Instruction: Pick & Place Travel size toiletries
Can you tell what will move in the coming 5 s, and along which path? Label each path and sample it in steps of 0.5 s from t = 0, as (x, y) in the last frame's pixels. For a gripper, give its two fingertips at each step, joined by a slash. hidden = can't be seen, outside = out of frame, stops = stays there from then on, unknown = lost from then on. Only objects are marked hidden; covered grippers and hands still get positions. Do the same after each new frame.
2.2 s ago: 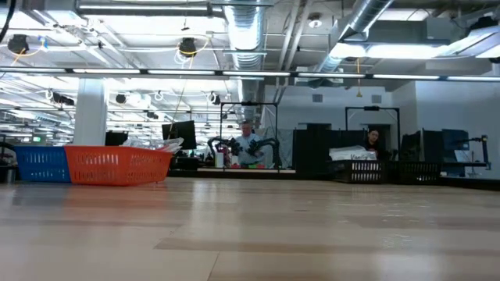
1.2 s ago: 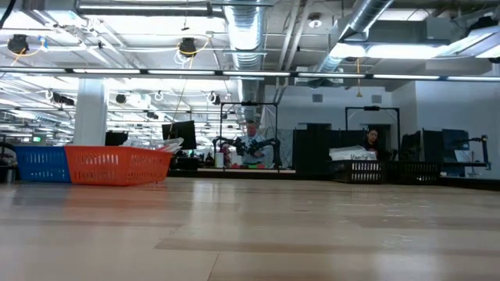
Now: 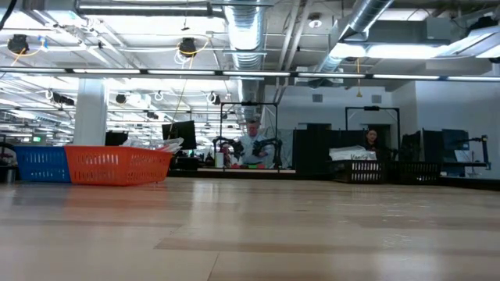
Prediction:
small wrapped toiletry packet: hidden hidden hidden hidden hidden hidden (131, 105) (107, 132) (89, 144) hidden hidden
robot's left gripper: outside outside outside outside outside (196, 12)/(196, 11) (148, 95)/(148, 95) (108, 132)/(108, 132) (75, 152)/(77, 153) (93, 133)/(101, 136) (169, 111)/(169, 111)

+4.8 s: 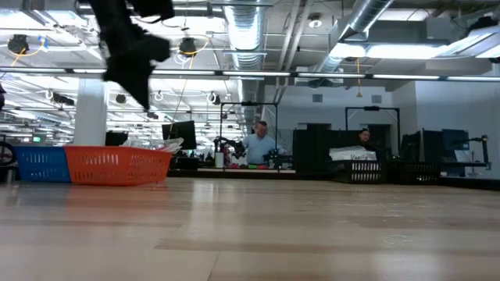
robot's left gripper: (142, 110)/(143, 110) (175, 143)/(175, 143) (174, 150)/(174, 150) (171, 151)/(171, 151) (173, 151)/(173, 151) (166, 156)/(166, 156) (180, 135)/(180, 135) (220, 14)/(220, 14) outside outside outside
robot's right gripper: outside outside outside outside outside outside outside outside outside/(347, 9) (362, 27)/(360, 36) (372, 41)/(367, 51)

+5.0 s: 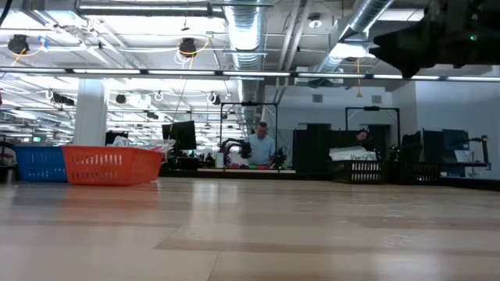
robot's left gripper: outside outside outside outside outside outside outside (149, 2)/(149, 2) (140, 21)/(140, 21) (140, 36)/(140, 36) (142, 41)/(142, 41)
robot's right gripper: (372, 41)/(367, 51) (392, 48)/(386, 57) (394, 64)/(386, 73) (391, 70)/(383, 79) (389, 66)/(382, 78) stops

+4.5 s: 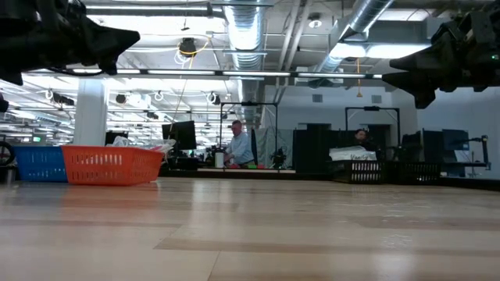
robot's left gripper: (140, 36)/(140, 36) (142, 41)/(142, 41) (143, 47)/(143, 47) (147, 60)/(146, 59) (134, 28)/(133, 27) (132, 38)/(132, 38) (131, 51)/(130, 51) (121, 51)/(119, 50) (116, 46)/(114, 45) stops

